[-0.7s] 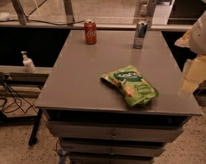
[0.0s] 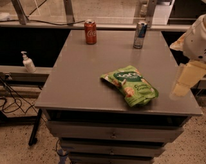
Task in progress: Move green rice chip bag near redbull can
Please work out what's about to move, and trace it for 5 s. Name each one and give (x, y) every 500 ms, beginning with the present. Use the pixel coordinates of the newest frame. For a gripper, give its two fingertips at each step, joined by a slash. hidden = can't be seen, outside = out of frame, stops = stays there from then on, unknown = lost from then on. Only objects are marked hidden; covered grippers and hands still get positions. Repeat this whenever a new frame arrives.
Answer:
green rice chip bag: (131, 85) (131, 85) (131, 84) (132, 83) (134, 80) (140, 76) (153, 74) (165, 69) (174, 59) (181, 49) (180, 43)
robot gripper with yellow fingers: (174, 98)/(173, 91) (157, 100)/(158, 91) (140, 102)/(143, 92) (130, 102)/(133, 92) (133, 98)/(135, 91) (139, 94)/(142, 88) (152, 89)/(155, 83) (162, 82)/(165, 76) (168, 69)/(171, 64) (173, 58)/(175, 53) (172, 50)/(173, 45)

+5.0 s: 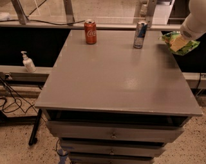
green rice chip bag: (180, 43) (172, 44) (166, 45) (161, 46) (158, 45) stops
robot gripper with yellow fingers: (172, 50)/(173, 45) (165, 50)/(167, 45) (159, 50)/(160, 46) (153, 50)/(155, 46) (150, 50)/(152, 46) (149, 51)/(150, 46) (149, 50)/(150, 45) (148, 51)/(150, 44) (147, 54)/(150, 45) (151, 57)/(154, 48) (163, 62)/(165, 53)

